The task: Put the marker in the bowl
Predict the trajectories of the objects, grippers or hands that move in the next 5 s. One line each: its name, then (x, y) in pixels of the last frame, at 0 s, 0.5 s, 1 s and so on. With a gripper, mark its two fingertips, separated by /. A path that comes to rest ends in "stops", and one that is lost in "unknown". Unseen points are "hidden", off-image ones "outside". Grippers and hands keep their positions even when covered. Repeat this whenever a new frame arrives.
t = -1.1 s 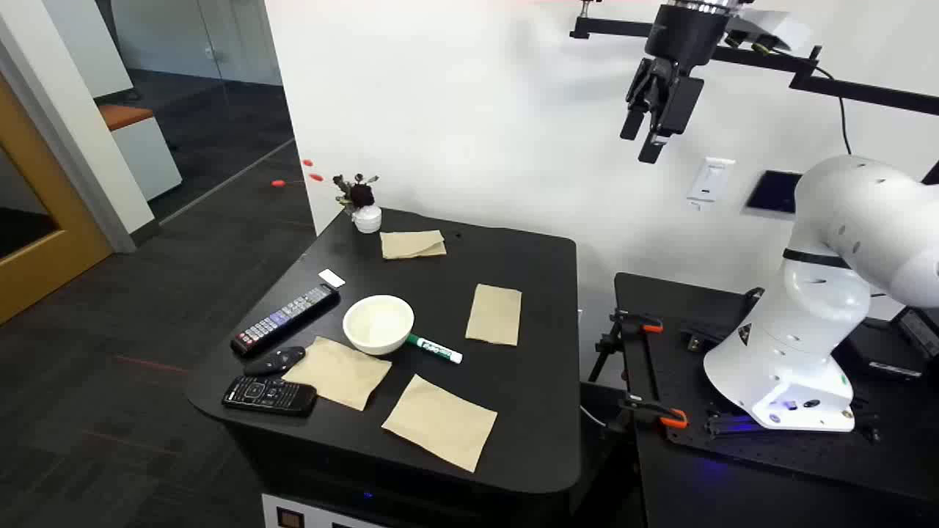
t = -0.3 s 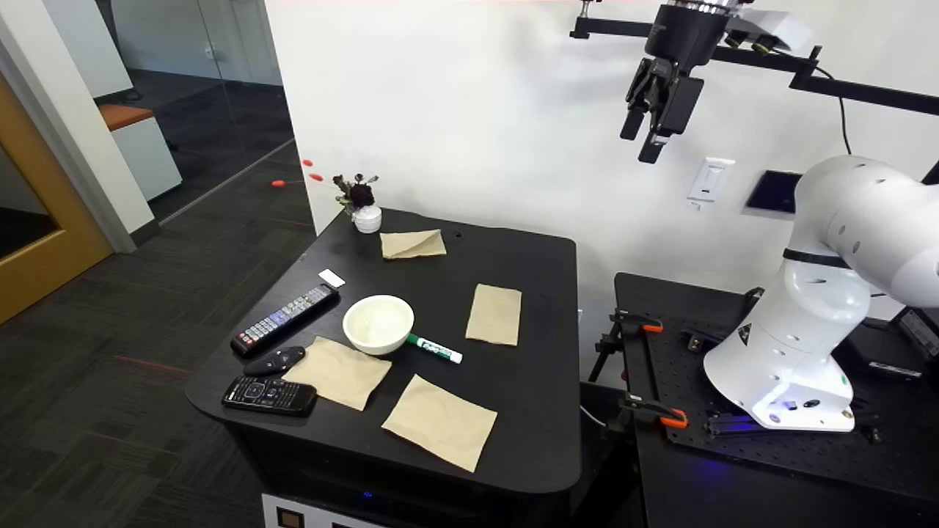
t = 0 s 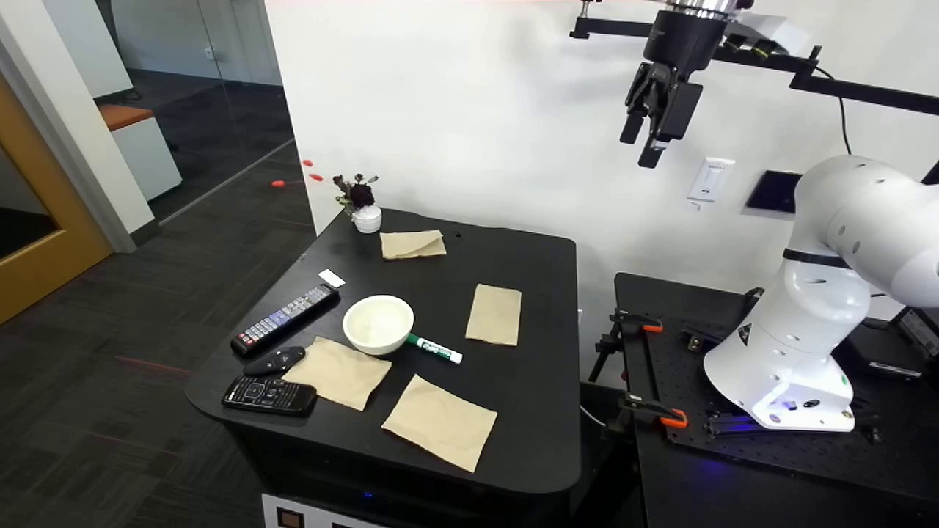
gripper: (624, 143)/(643, 165) (609, 184)/(626, 214) (572, 223)/(578, 259) (537, 260)/(533, 296) (515, 287)/(505, 323) (514, 289)/(504, 324) (497, 298)/(483, 332) (484, 301)/(465, 334) (474, 319)/(453, 351) (465, 329)/(444, 360) (459, 331)/(438, 362)

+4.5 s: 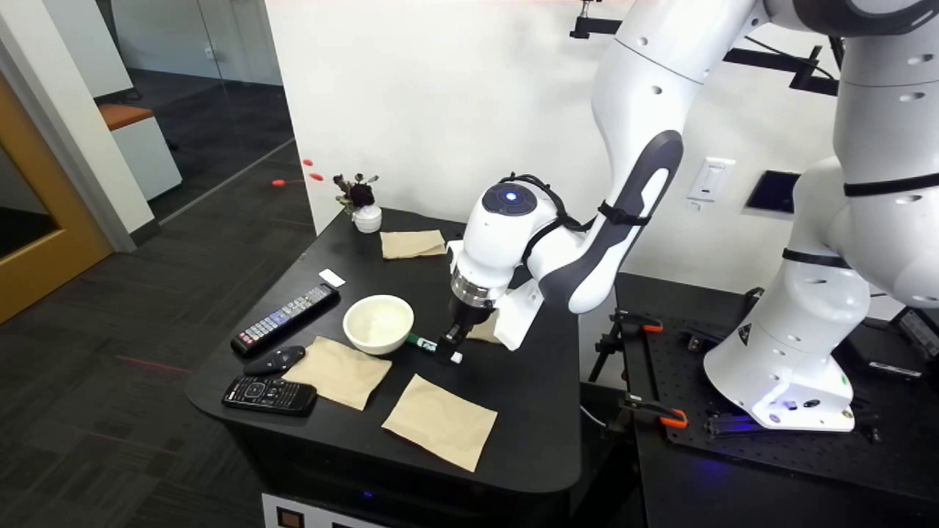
green and white marker: (434, 348) (434, 348) (434, 348) (432, 335) (429, 321) (426, 308) (408, 303) (388, 300) (385, 307) (385, 317) (386, 326)
gripper: (465, 329)/(444, 360) (460, 331)/(438, 362) (454, 336)/(437, 360) (447, 347)/(442, 354) (446, 340)/(441, 346) (437, 314)/(430, 319) (411, 305)/(403, 310) (397, 305)/(389, 310) (404, 298)/(381, 314) (415, 269)/(378, 289) (431, 262)/(396, 282)

